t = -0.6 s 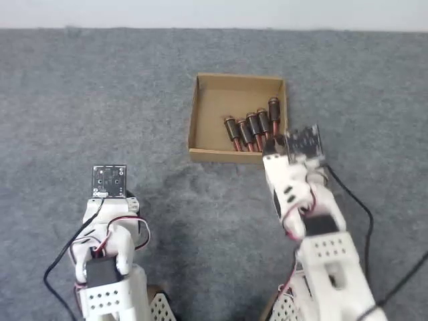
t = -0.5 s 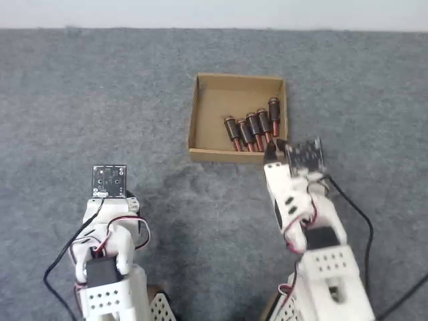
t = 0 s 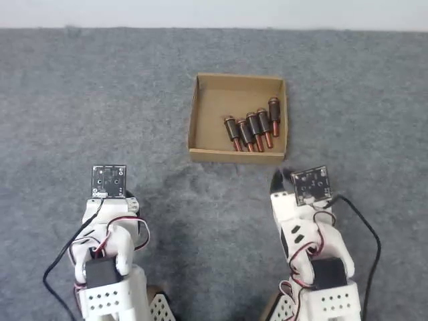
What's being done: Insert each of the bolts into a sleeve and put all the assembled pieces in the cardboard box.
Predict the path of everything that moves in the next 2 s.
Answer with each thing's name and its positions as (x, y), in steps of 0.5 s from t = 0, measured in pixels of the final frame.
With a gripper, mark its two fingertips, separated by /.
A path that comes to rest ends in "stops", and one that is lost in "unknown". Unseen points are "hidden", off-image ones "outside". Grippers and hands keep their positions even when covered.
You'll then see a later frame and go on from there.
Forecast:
left gripper: (126, 192)/(120, 192) (126, 192)/(120, 192) (129, 203)/(123, 203) (130, 208)/(124, 208) (130, 208)/(124, 208)
right gripper: (278, 169)/(284, 169) (278, 202)/(284, 201) (280, 221)/(286, 221) stops

